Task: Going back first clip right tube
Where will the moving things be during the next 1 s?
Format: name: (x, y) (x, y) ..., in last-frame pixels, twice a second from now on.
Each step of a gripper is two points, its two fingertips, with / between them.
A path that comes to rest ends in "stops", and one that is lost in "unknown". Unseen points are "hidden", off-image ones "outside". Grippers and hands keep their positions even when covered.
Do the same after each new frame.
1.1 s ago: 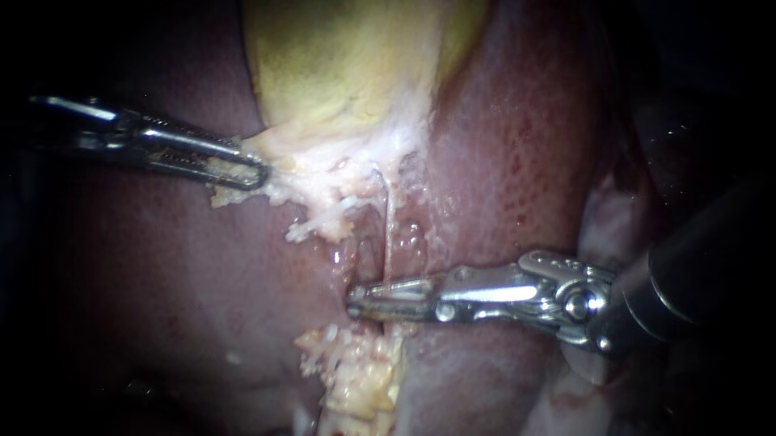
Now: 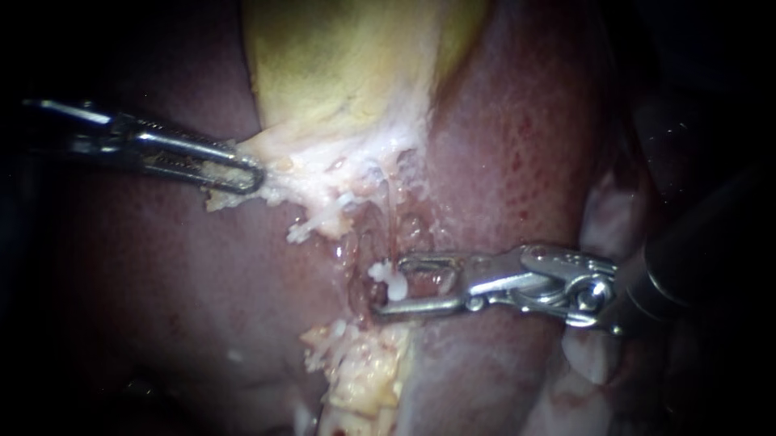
right gripper: (399, 263)/(375, 314) (430, 248)/(421, 311) (483, 217)/(482, 290)

